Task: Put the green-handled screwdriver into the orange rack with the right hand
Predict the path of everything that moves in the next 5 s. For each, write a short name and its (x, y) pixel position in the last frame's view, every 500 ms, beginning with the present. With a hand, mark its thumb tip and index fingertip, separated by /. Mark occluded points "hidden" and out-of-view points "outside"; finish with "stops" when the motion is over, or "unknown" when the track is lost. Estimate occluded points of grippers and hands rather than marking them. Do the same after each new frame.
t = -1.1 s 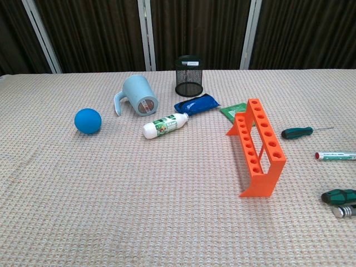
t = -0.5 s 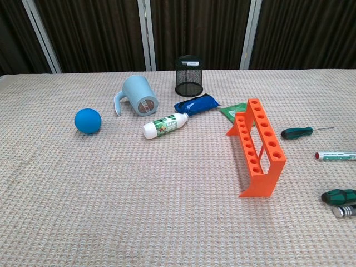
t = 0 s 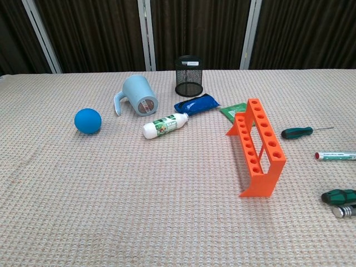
small green-handled screwdriver: (304, 132) (304, 132) (304, 132) (304, 132) (304, 132) (304, 132) (304, 132) (304, 132) (299, 131) (289, 112) (284, 80)
right robot hand: outside outside (338, 116)/(317, 82) (313, 110)/(297, 90) (297, 122)/(285, 110) (296, 131)/(285, 121) (296, 135)/(285, 126) (299, 139)/(289, 130) (297, 137)/(287, 130) (290, 114)/(281, 103) (288, 72)/(283, 57)

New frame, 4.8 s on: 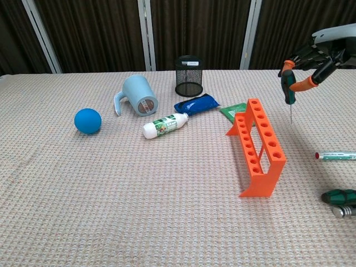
small green-handled screwdriver: (289, 92) (274, 56) (273, 57) (269, 69) (273, 66) (268, 77) (264, 88) (261, 97) (259, 105) (261, 106) (258, 108)
right robot hand: (291, 88)/(285, 71) (283, 40)/(280, 28) (281, 42)/(278, 29) (277, 55)/(274, 42) (280, 52)/(276, 39) (275, 65)/(271, 50) (270, 78)/(266, 61) (265, 88)/(262, 68) (264, 96)/(260, 76) (266, 96)/(261, 77) (274, 95)/(259, 71)

